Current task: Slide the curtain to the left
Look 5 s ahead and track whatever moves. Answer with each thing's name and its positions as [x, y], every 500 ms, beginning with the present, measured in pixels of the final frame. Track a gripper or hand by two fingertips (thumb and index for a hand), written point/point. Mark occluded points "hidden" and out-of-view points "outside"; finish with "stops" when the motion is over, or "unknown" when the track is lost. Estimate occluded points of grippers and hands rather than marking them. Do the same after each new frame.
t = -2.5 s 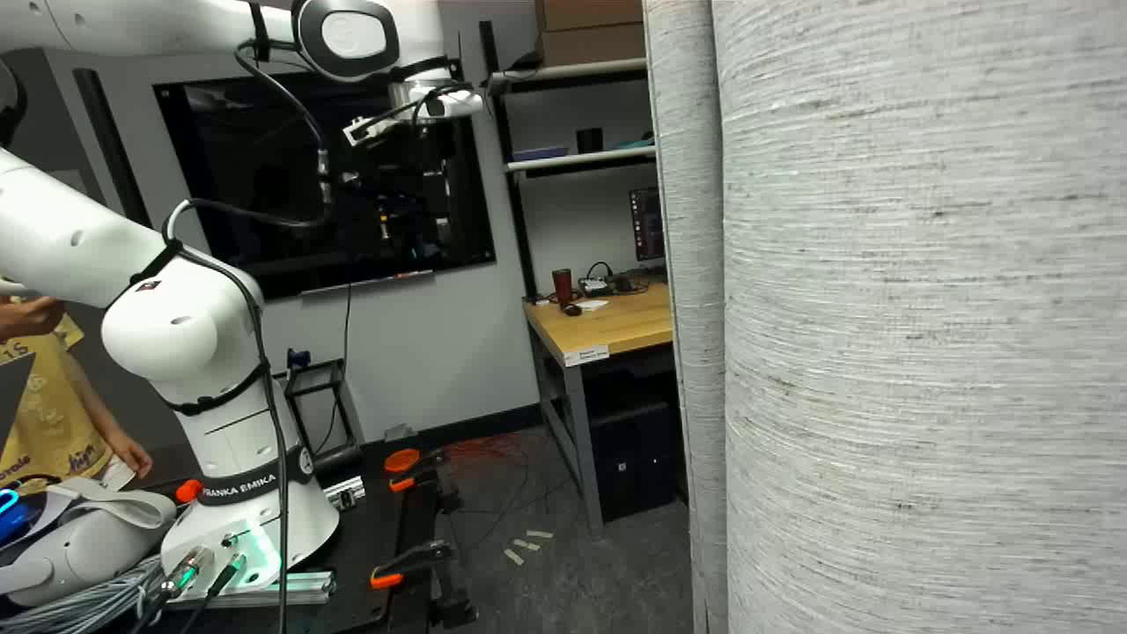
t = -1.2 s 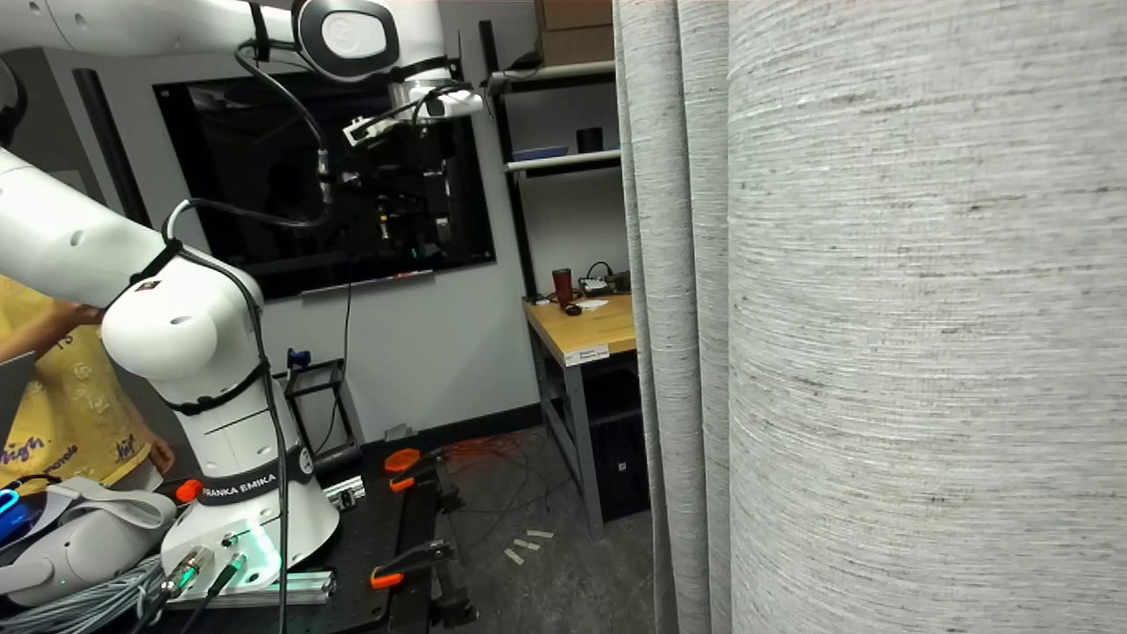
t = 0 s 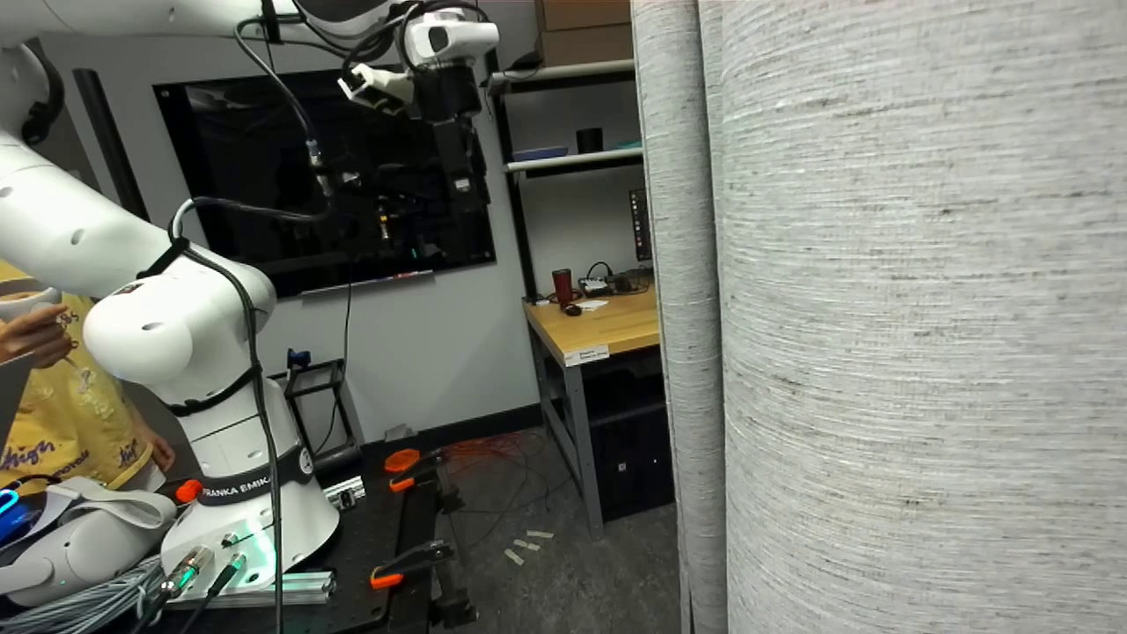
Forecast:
black robot gripper: [465, 213]/[482, 206] [471, 189]/[494, 184] [477, 166]/[505, 162] [512, 126]/[538, 121] [553, 65]/[579, 62] outside outside outside outside outside outside
human hand on the left: [32, 296]/[67, 308] [50, 291]/[83, 302] [69, 285]/[99, 296] [58, 276]/[94, 288] [21, 273]/[60, 282] [23, 250]/[60, 251] [3, 215]/[30, 217] [2, 228]/[23, 232] [1, 219]/[16, 223] [2, 206]/[26, 207] [2, 193]/[27, 195]

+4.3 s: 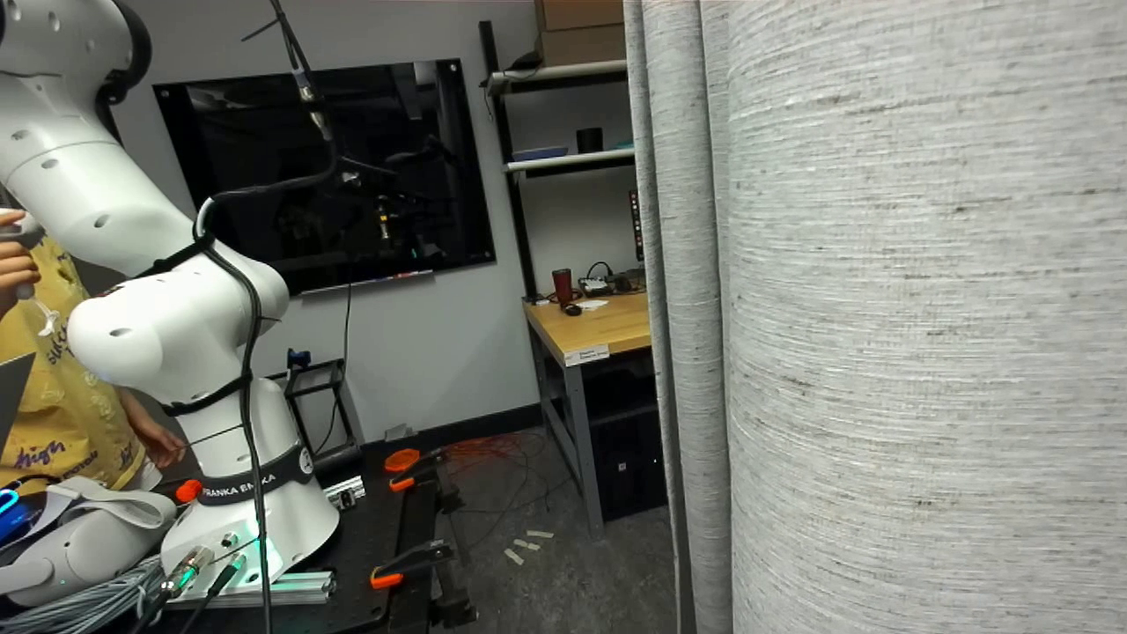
grey fabric curtain: [891, 313] [896, 313] [902, 313] [909, 313] [912, 313] [908, 313] [894, 313] [877, 313] [867, 313] stops
human hand on the left: [2, 211]/[26, 213] [2, 195]/[25, 195] [4, 193]/[32, 198] [6, 191]/[36, 200] [11, 188]/[42, 195] [42, 201]/[68, 206] [141, 224]/[166, 231] [200, 209]/[224, 213] [234, 206]/[259, 213] [236, 206]/[260, 212] [217, 208]/[239, 213]

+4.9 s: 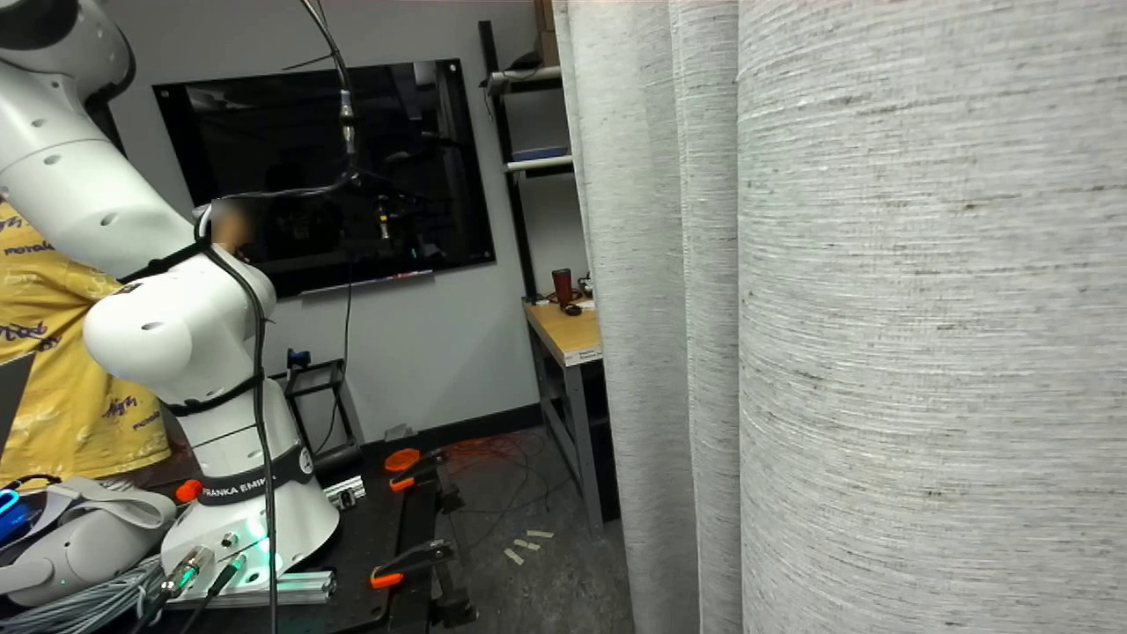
grey fabric curtain: [861, 313] [850, 313] [843, 313] [843, 313] [844, 313] [845, 313] [841, 313] [838, 313] [833, 313] [824, 313] [818, 313]
human hand on the left: [220, 208]/[243, 213] [200, 209]/[220, 211] [217, 206]/[239, 211] [213, 207]/[235, 210] [160, 198]/[181, 198] [158, 189]/[183, 189] [183, 197]/[207, 199] [208, 206]/[231, 210] [230, 215]/[253, 221] [241, 227]/[261, 238] [240, 227]/[261, 238]

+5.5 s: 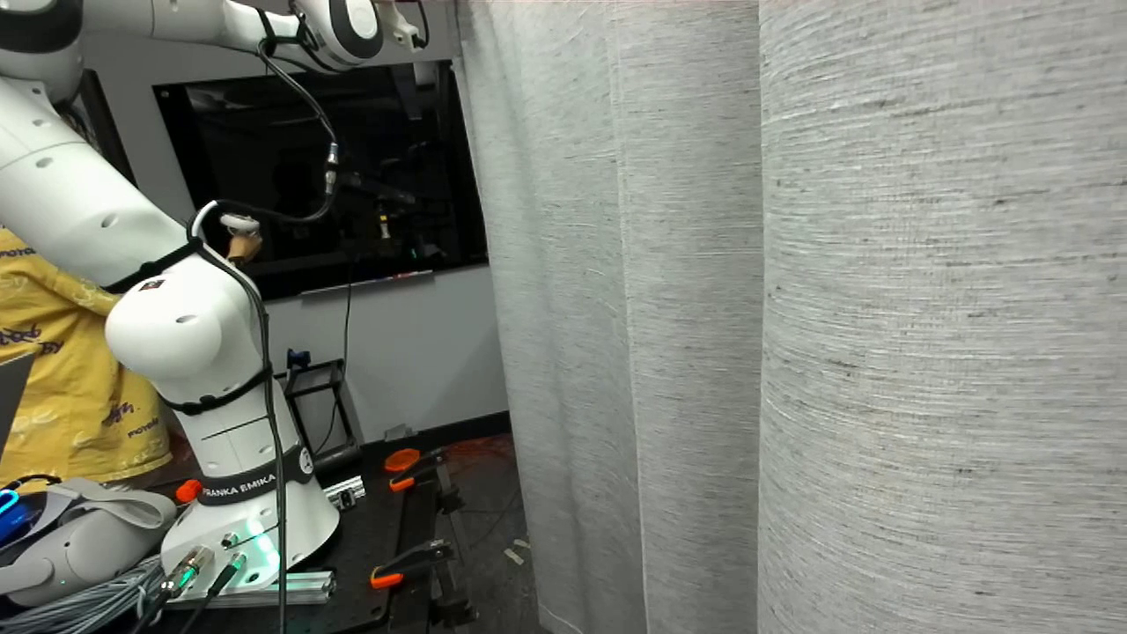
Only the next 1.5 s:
human hand on the left: [239, 227]/[261, 238] [218, 230]/[237, 242] [153, 336]/[175, 347] [58, 390]/[83, 399]

